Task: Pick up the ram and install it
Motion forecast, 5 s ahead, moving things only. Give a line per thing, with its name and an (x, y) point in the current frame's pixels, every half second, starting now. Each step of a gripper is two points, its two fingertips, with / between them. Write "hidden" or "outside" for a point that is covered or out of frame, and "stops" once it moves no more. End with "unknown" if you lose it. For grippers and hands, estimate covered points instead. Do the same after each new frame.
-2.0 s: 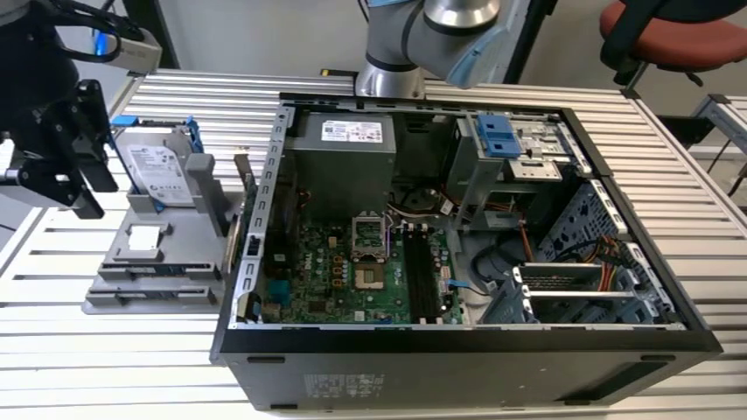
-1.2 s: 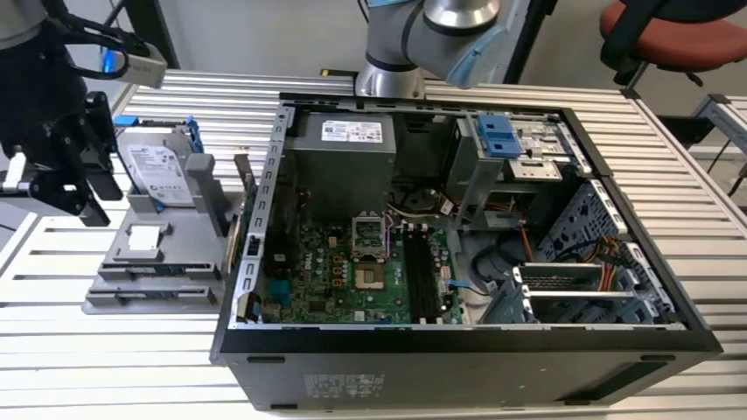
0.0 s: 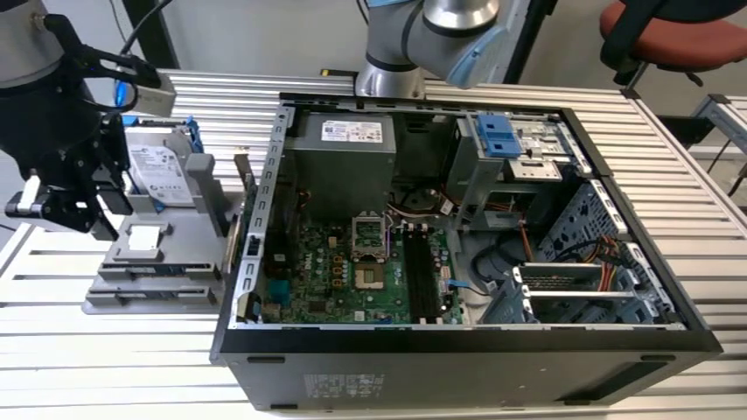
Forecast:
gripper: (126, 186)/(89, 250) (130, 192)/(92, 255) (132, 192)/(96, 255) (136, 194)/(101, 257) (140, 200)/(107, 263) (143, 207)/(112, 270) (144, 216)/(113, 280) (143, 221)/(114, 285) (144, 224)/(117, 289) (144, 232)/(118, 297) (145, 241)/(119, 307)

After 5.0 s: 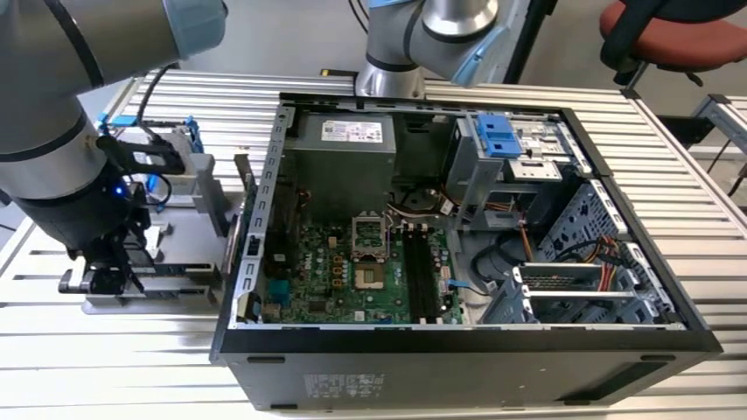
RAM stick: (151, 296) (151, 296) (151, 296) (151, 296) (151, 296) (151, 296) (151, 295) (151, 293) (151, 293) (147, 289) (141, 283)
gripper: (145, 241)/(119, 307) (147, 245)/(122, 311) (150, 250)/(125, 315) (152, 254)/(127, 318) (156, 257)/(130, 320) (158, 258)/(131, 322) (148, 293)/(148, 293) (148, 293)/(148, 293) (148, 293)/(148, 293) (146, 291)/(146, 291) (140, 281)/(140, 281)

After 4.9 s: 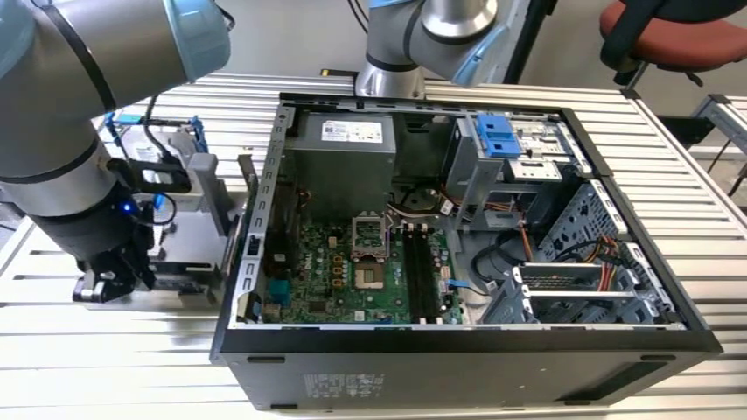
RAM stick: (144, 286) (133, 274) (125, 263) (117, 251) (110, 238) (102, 224) (94, 211) (83, 196) (72, 180) (73, 175) (74, 171)
gripper: (141, 283)/(141, 283) (134, 274)/(134, 274) (127, 263)/(127, 263) (119, 251)/(119, 251) (111, 239)/(111, 239) (102, 226)/(102, 226) (91, 211)/(91, 211) (81, 196)/(81, 196) (69, 178)/(69, 178) (62, 170)/(62, 170) (74, 170)/(74, 170)

